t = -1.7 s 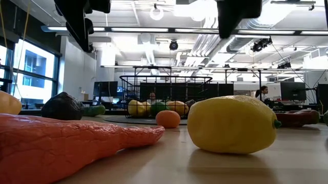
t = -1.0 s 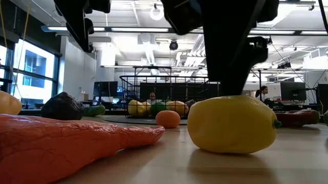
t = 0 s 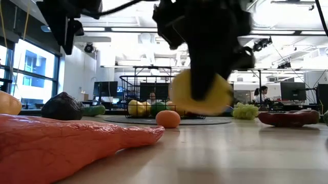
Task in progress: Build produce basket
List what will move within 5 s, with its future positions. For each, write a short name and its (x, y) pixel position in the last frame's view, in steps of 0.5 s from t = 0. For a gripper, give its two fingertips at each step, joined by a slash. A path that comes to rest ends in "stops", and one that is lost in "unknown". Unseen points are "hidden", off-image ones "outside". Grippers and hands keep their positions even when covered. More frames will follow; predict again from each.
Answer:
yellow lemon: (200, 93) (169, 58) (149, 41) (154, 50) (155, 72) (153, 88) (151, 99) hidden hidden hidden hidden
robot's left gripper: (69, 55)/(63, 47) (69, 54)/(63, 46) (72, 55)/(71, 49) (94, 56)/(101, 52) (102, 54)/(112, 50) (101, 54)/(110, 48) (99, 54)/(109, 46) (88, 55)/(101, 45) (79, 51)/(92, 40) (66, 64)/(73, 56) (64, 86)/(70, 85)
robot's right gripper: (199, 97)/(207, 103) (154, 43)/(161, 50) (145, 45)/(150, 49) (150, 52)/(153, 55) (151, 74)/(155, 76) (150, 91)/(154, 93) (148, 93)/(156, 96) (153, 86)/(160, 90) (157, 75)/(165, 80) (163, 65)/(171, 70) (167, 59)/(174, 63)

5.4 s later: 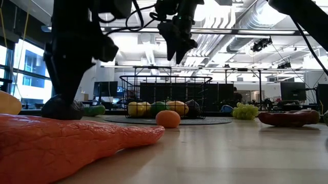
dark avocado: (63, 108) (64, 108) (74, 96) (130, 64) (148, 56) (163, 49) (165, 50) (167, 65) (170, 71) (172, 70) (173, 73)
robot's left gripper: (63, 101)/(70, 105) (62, 117)/(67, 127) (75, 105)/(80, 108) (131, 75)/(142, 69) (160, 62)/(170, 54) (165, 53)/(173, 46) (166, 53)/(174, 47) (169, 70)/(177, 65) (172, 72)/(180, 68) (176, 70)/(183, 65) (177, 71)/(184, 64)
robot's right gripper: (170, 60)/(177, 64) (174, 61)/(181, 64) (178, 53)/(185, 55) (186, 39)/(193, 40) (190, 39)/(196, 39) (188, 39)/(196, 39) (187, 38)/(196, 39) (187, 38)/(197, 40) (189, 39)/(199, 41) stops

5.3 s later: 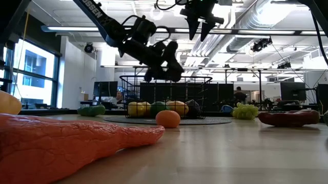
dark avocado: (174, 75) (172, 75) (173, 74) (172, 84) (169, 96) (167, 106) stops
robot's left gripper: (175, 78)/(183, 72) (172, 79)/(180, 72) (175, 76)/(183, 71) (177, 76)/(185, 70) (176, 75)/(186, 69) (169, 75)/(179, 66) (158, 52)/(165, 41) (138, 47)/(139, 33) (120, 48)/(116, 31) (93, 53)/(86, 37) (76, 41)/(66, 21)
robot's right gripper: (191, 40)/(201, 42) (191, 40)/(200, 42) (191, 40)/(200, 42) (191, 40)/(200, 42) (191, 40)/(200, 42) (191, 40)/(200, 42) (190, 40)/(199, 41) (187, 39)/(197, 41) (181, 32)/(189, 38) (186, 21)/(192, 30) (185, 35)/(189, 44)

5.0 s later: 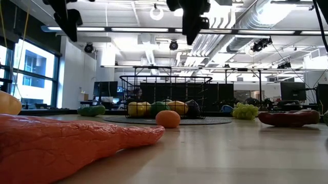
small orange tangerine: (168, 119) (168, 119) (168, 119) (168, 119) (168, 119) (168, 119) (170, 119) (168, 92) (173, 57) (183, 53) (192, 64)
robot's left gripper: (76, 41)/(66, 21) (59, 32)/(45, 2) (54, 28)/outside (55, 29)/outside (55, 29)/outside (57, 30)/(41, 1) (58, 30)/(42, 2) (62, 31)/(48, 6) (66, 31)/(52, 9) (71, 33)/(60, 13) (74, 33)/(71, 12)
robot's right gripper: (185, 35)/(189, 44) (180, 61)/(179, 68) (167, 79)/(165, 85) (163, 98)/(165, 103) (162, 110)/(164, 113) (166, 118)/(168, 119) (168, 119)/(169, 120) (164, 92)/(167, 95) (169, 48)/(173, 53) (182, 55)/(187, 59) (187, 64)/(192, 68)

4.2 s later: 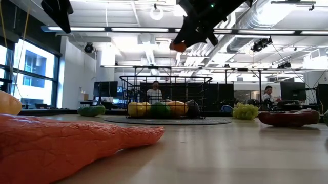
small orange tangerine: (178, 46) (187, 57) (196, 68) (194, 84) (192, 100) (190, 112) stops
oblong yellow-orange mango: (2, 104) (2, 104) (2, 104) (2, 104) (2, 104) (2, 104) (2, 104) (2, 104) (2, 104) (6, 101) (27, 85)
robot's left gripper: (69, 33)/(58, 12) (70, 33)/(63, 13) (75, 36)/(72, 16) (71, 42)/(72, 22) (59, 40)/(59, 15) (43, 34)/(39, 2) (28, 35)/outside (12, 71)/(2, 40) outside outside outside
robot's right gripper: (175, 44)/(180, 48) (186, 60)/(190, 63) (191, 68)/(196, 71) (195, 71)/(201, 75) (189, 57)/(198, 63) (187, 51)/(196, 59) (191, 50)/(199, 58) (195, 51)/(202, 59) (197, 53)/(204, 61) stops

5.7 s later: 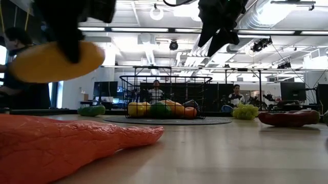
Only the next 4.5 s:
oblong yellow-orange mango: (57, 62) (103, 53) (134, 47) (150, 43) (155, 57) (160, 80) (160, 88) (155, 95) stops
robot's left gripper: (78, 76)/(79, 66) (123, 61)/(126, 55) (139, 53)/(142, 50) (153, 41)/(158, 37) (157, 60)/(162, 58) (163, 82)/(168, 81) (163, 88)/(168, 87) (166, 81)/(174, 79) (163, 62)/(169, 59) (144, 52)/(147, 47)
robot's right gripper: (200, 47)/(208, 56) (200, 42)/(210, 52) (200, 44)/(211, 53) (200, 46)/(213, 54) (202, 48)/(215, 55) (202, 48)/(215, 55) (203, 48)/(216, 55) (207, 51)/(220, 57) (215, 52)/(227, 58) (239, 58)/(250, 63)

